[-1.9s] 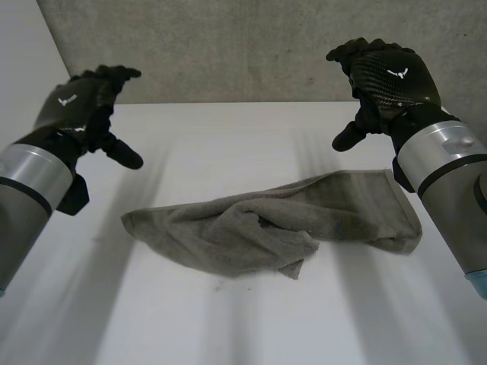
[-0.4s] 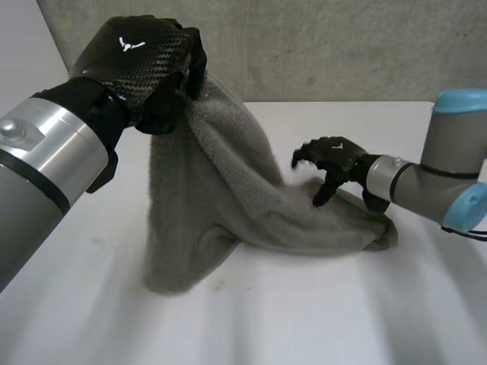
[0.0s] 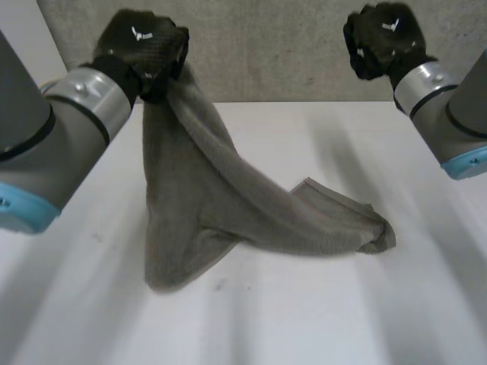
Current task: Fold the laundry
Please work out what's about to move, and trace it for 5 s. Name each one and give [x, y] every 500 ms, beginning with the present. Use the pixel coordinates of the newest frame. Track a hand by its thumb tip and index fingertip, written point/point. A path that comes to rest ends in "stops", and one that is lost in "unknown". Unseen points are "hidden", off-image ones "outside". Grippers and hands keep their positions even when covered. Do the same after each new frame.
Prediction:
grey towel: [232, 196] [243, 195] [247, 154] [245, 181] [243, 207] [243, 207] [243, 206] [245, 202] [251, 192] [254, 185] [251, 189]
left robot hand: [168, 81]/[177, 77] [186, 99]/[199, 100] [157, 55]/[166, 47] [170, 150]/[182, 135] [183, 245]/[198, 224] [179, 239]/[193, 222] [174, 234]/[188, 221] [165, 216]/[179, 205] [152, 175]/[164, 166] [138, 144]/[149, 137] [122, 160]/[132, 151]
right robot hand: [361, 70]/[353, 58] [288, 208]/[271, 164] [330, 59]/[322, 47] [334, 148]/[325, 136] [339, 236]/[327, 225] [341, 237]/[329, 226] [342, 237]/[330, 227] [345, 238]/[333, 224] [360, 251]/[343, 213] [371, 239]/[352, 194] [407, 157]/[396, 144]

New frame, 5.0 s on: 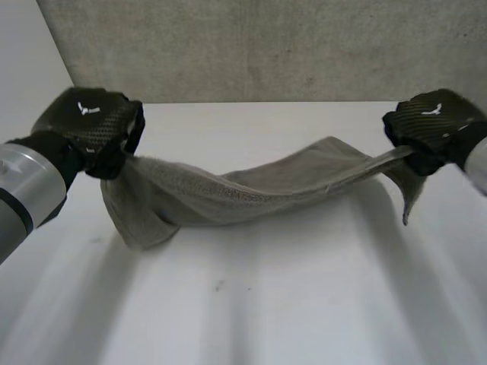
grey towel: [251, 189] [282, 207] [247, 80] [267, 120] [288, 160] [312, 155] [346, 163] [304, 196] [263, 228] [278, 106] [266, 148]
left robot hand: [122, 160]/[132, 151] [148, 177]/[159, 167] [122, 87]/[130, 75] [139, 146]/[153, 117] [157, 204]/[175, 158] [205, 212]/[222, 151] [221, 202]/[228, 173] [175, 202]/[186, 180] [129, 201]/[145, 186] [122, 36]/[135, 27] [151, 159]/[167, 143]
right robot hand: [407, 157]/[396, 144] [397, 160]/[384, 148] [380, 93]/[363, 79] [374, 147]/[361, 132] [368, 202]/[358, 185] [371, 139]/[358, 122] [380, 100]/[367, 79] [402, 163]/[384, 144] [423, 227]/[402, 209] [445, 15]/[434, 2] [383, 151]/[366, 131]

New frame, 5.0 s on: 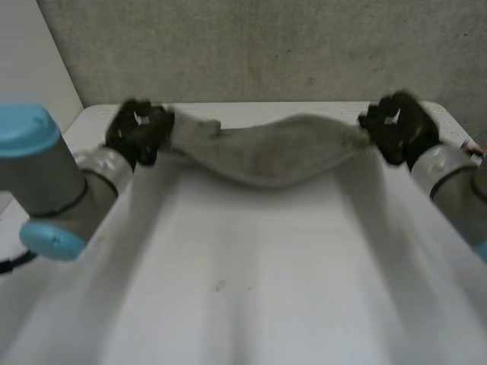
grey towel: [266, 148] [266, 201] [264, 224] [257, 202] [260, 208] [260, 208] [268, 208] [263, 213] [258, 219] [252, 220] [246, 220]
left robot hand: [151, 159]/[167, 143] [140, 206]/[157, 190] [141, 217]/[157, 200] [159, 173]/[171, 157] [150, 160]/[180, 119] [142, 200]/[177, 133] [145, 217]/[179, 149] [143, 209]/[174, 138] [140, 201]/[168, 126] [154, 202]/[181, 125] [172, 205]/[198, 127]
right robot hand: [383, 151]/[366, 131] [398, 207]/[380, 190] [398, 221]/[382, 206] [376, 174]/[364, 157] [400, 151]/[379, 94] [421, 240]/[398, 193] [422, 230]/[415, 213] [330, 239]/[305, 209] [237, 249]/[196, 205] [249, 221]/[216, 185] [286, 185]/[269, 161]

